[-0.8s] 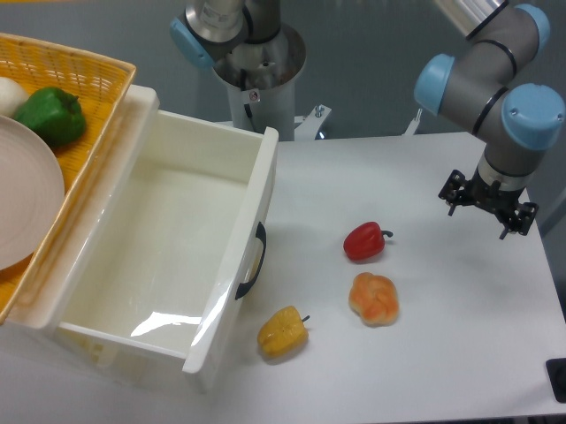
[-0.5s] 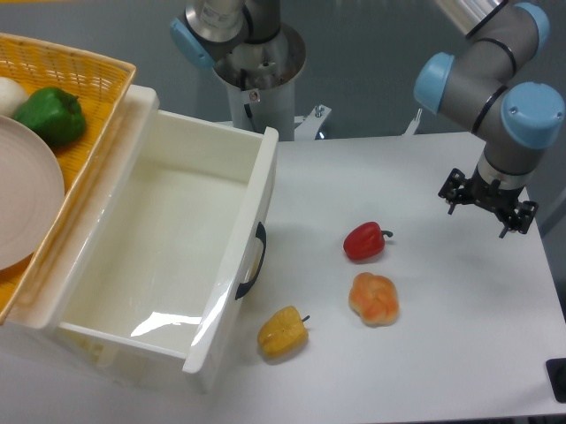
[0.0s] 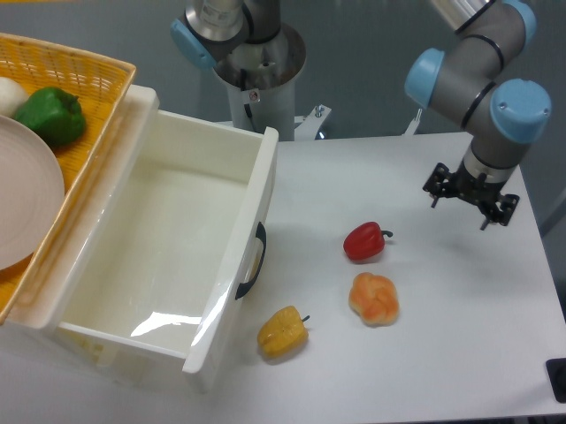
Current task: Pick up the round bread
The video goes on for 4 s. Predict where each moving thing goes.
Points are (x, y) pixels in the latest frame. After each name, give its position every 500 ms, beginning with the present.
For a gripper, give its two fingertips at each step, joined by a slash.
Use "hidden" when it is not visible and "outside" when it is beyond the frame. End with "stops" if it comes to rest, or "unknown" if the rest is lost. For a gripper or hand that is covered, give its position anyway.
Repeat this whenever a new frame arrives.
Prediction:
round bread roll: (374, 299) (374, 299) (374, 299) (374, 299) (377, 301) (380, 305) (388, 305) (423, 292) (460, 280)
gripper: (483, 224)/(438, 204) (454, 221)/(410, 204) (461, 241)/(413, 236) (424, 277)/(377, 274) (407, 289)/(363, 285) (388, 292)/(373, 292) (389, 290)/(389, 290) (429, 277)/(429, 277) (478, 267)/(478, 267)

